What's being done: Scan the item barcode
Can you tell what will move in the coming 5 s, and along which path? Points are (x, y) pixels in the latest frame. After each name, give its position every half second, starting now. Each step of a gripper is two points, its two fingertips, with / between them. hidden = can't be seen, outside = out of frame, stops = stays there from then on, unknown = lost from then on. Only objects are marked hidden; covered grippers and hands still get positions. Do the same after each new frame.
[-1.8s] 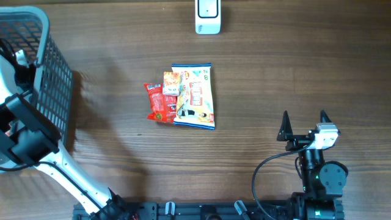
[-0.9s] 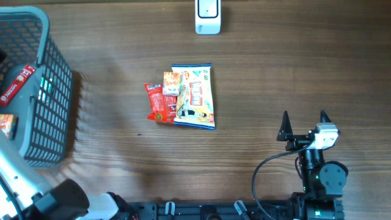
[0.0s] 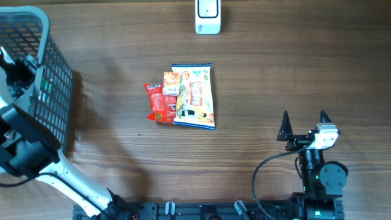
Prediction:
teal tissue packet: (44, 89) (43, 88) (22, 66) (1, 44) (81, 75) (153, 105) (134, 111) (127, 114) stops
robot's left gripper: (25, 91)/(45, 73) (39, 95)/(54, 82) (49, 90)/(50, 89) outside/(0, 43) (102, 61)/(104, 60) (146, 94)/(168, 83) (109, 72)/(132, 55) outside/(21, 50) outside/(12, 91) outside/(16, 107) outside/(9, 112)

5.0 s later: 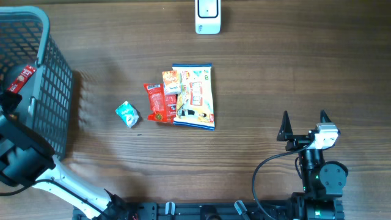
small orange packet: (5, 126) (5, 126) hidden hidden hidden hidden hidden (141, 76) (150, 89) stops
robot's left gripper: outside/(9, 112) outside/(15, 109) outside/(17, 115) outside/(18, 113) (9, 126)/(9, 126) outside (12, 42)/(12, 42) (145, 70)/(145, 70) (134, 87)/(163, 80) (71, 50)/(105, 32) (1, 50)/(32, 23)

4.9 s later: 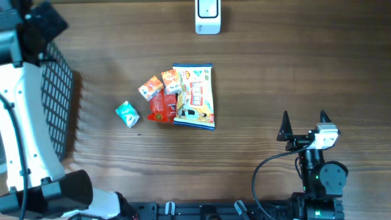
robot's left gripper: (16, 45)/(48, 20) outside/(10, 50) outside/(22, 65) (8, 80)/(31, 72) (20, 81)/(40, 75) (16, 81)/(37, 77) (14, 78)/(33, 79) (27, 79)/(42, 80) (30, 81)/(34, 82) (11, 82)/(21, 82) (4, 84)/(25, 83)

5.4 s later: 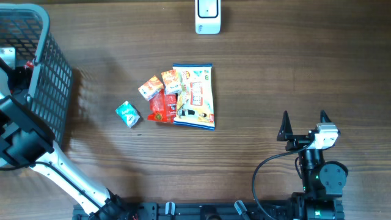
red coffee stick sachet: (20, 81) (20, 81) (22, 82) (31, 83) (33, 83) hidden (95, 50) (150, 77) (160, 95) (169, 111) (169, 111)
robot's left gripper: outside/(32, 83) (7, 84)/(38, 81) (15, 87)/(40, 84) (36, 89)/(36, 89) (12, 70)/(12, 70) outside (116, 53)/(116, 53) (139, 80)/(163, 81) (91, 59)/(120, 53) (25, 66)/(60, 53) (46, 63)/(74, 52)

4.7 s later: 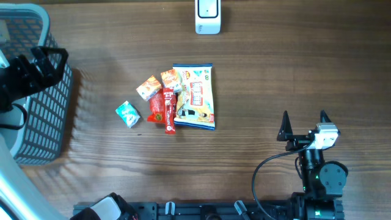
grey plastic basket: (31, 84) (31, 84) (31, 84) (31, 84) (31, 84) (30, 84) (28, 84) (26, 84) (23, 83) stops
robot's left gripper: (32, 66)/(65, 53) (67, 67)/(93, 57) (52, 85)/(87, 65) (74, 87)/(85, 80) (54, 84)/(62, 80) (41, 89)/(45, 87) (36, 88)/(36, 88) (46, 70)/(46, 70) (43, 70)/(43, 70) (41, 80)/(41, 80) (26, 99)/(26, 99)

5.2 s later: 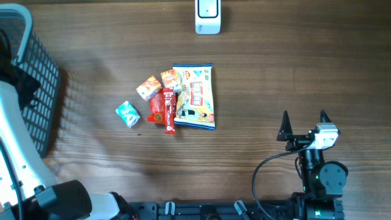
robot's left gripper: (18, 104)/(18, 104) (29, 88)/(29, 88) (30, 68)/(30, 68) (28, 63)/(28, 63) (18, 77)/(37, 54) (41, 115)/(65, 83) (40, 119)/(64, 87) stops
robot's right gripper: (286, 112)/(320, 111) (286, 112)/(320, 111) (286, 112)/(320, 111) (286, 112)/(320, 111) (286, 112)/(320, 111) (286, 112)/(320, 111) (287, 112)/(321, 111) (274, 115)/(302, 108) (270, 128)/(280, 112) (255, 103)/(276, 97) (180, 123)/(204, 108)

